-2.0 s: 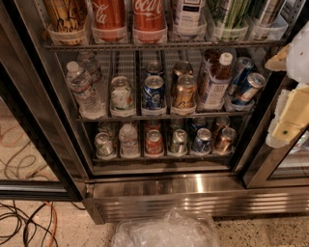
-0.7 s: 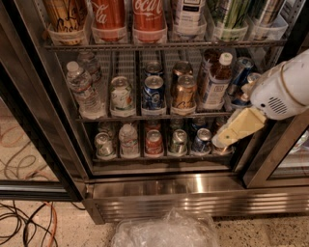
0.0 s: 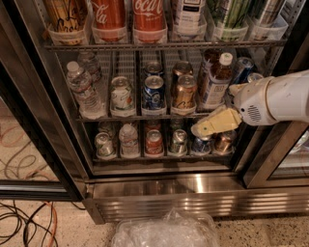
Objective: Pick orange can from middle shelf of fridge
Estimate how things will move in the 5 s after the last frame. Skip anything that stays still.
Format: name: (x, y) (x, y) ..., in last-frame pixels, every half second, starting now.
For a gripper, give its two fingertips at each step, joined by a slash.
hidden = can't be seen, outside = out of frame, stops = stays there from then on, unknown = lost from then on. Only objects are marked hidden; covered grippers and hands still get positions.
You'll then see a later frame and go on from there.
robot gripper: (194, 131)/(229, 89) (186, 132)/(226, 91) (176, 133)/(222, 95) (169, 130)/(220, 96) (161, 133)/(216, 99) (157, 132)/(213, 100) (154, 127)/(211, 99) (156, 119)/(213, 97) (160, 114)/(209, 97) (163, 110)/(204, 97) (163, 106)/(202, 95)

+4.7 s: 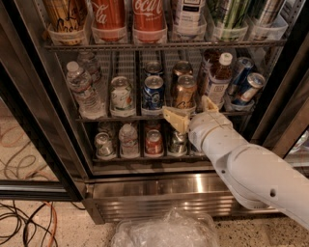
orange soda can: (184, 94) (184, 94) (184, 94) (184, 94) (184, 94) (184, 93) (184, 93) (184, 93) (183, 92) (184, 91) (185, 87)
robot gripper: (163, 109)/(203, 96) (164, 105)/(201, 95) (165, 101)/(201, 93) (168, 98)/(200, 92) (169, 96)/(197, 91) (169, 94)/(198, 89) (169, 93)/(198, 88) (169, 92)/(198, 87) (169, 91)/(197, 86) (170, 90)/(198, 85) (171, 85)/(200, 79)

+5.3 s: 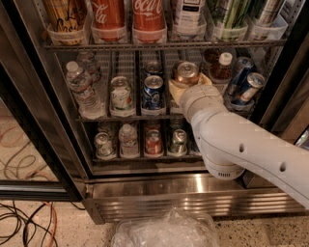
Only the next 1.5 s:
orange soda can: (185, 83) (198, 84) (211, 87) (204, 89)
robot gripper: (170, 81)/(201, 74) (182, 83)/(213, 74) (195, 88)/(225, 75) (189, 92)/(219, 76)

